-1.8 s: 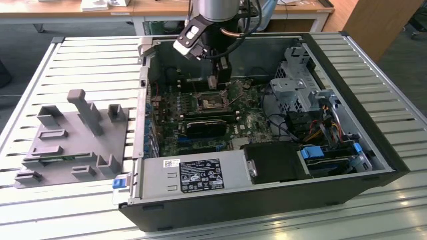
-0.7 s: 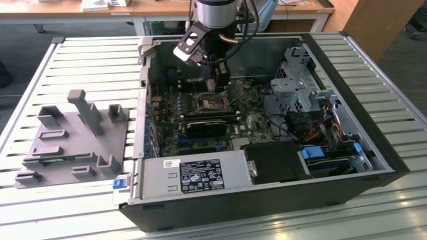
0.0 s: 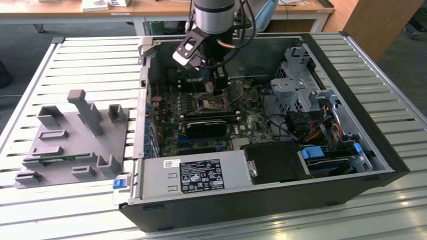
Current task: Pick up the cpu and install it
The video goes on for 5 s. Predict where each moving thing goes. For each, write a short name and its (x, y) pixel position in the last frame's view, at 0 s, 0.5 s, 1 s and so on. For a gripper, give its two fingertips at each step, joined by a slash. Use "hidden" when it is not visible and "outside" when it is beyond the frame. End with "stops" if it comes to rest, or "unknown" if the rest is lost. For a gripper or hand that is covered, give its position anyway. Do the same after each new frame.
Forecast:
square silver CPU: (214, 88) (213, 90) (213, 91) (213, 92) (212, 94) (212, 95) (212, 96) stops
gripper: (217, 100)/(213, 88) (216, 101)/(212, 89) (216, 103)/(212, 91) (215, 104)/(212, 93) (215, 106)/(212, 95) (214, 107)/(212, 95) (214, 108)/(211, 97) (214, 110)/(211, 98) stops

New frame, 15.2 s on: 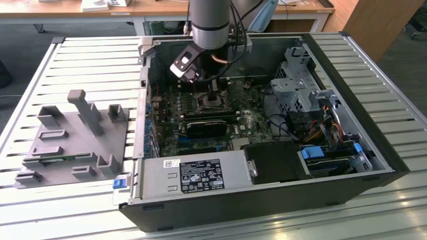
gripper: (212, 106)/(211, 102) (212, 104)/(212, 103) (212, 103)/(212, 103) (212, 101)/(212, 101) (212, 99)/(212, 99) (212, 97)/(212, 97) (211, 94)/(211, 94) (211, 93)/(211, 92) (211, 92)/(211, 92) (213, 92)/(213, 92) (215, 92)/(215, 92)

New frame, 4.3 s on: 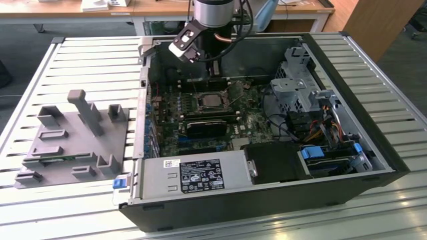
gripper: (212, 92)/(212, 92) (214, 92)/(214, 92) (216, 92)/(216, 91) (216, 92)/(216, 91) (217, 92)/(217, 91) (218, 92)/(217, 91) (219, 91)/(218, 91) (220, 91)/(220, 91) stops

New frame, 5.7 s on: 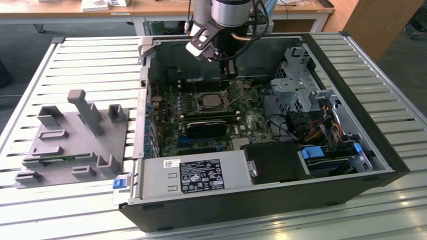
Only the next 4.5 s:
gripper: (224, 91)/(224, 91) (225, 91)/(225, 91) (226, 91)/(226, 91) (228, 91)/(228, 90) (230, 90)/(230, 90) (232, 90)/(232, 90) (234, 90)/(234, 90) (237, 90)/(237, 90) (241, 89)/(241, 89) (246, 89)/(246, 88)

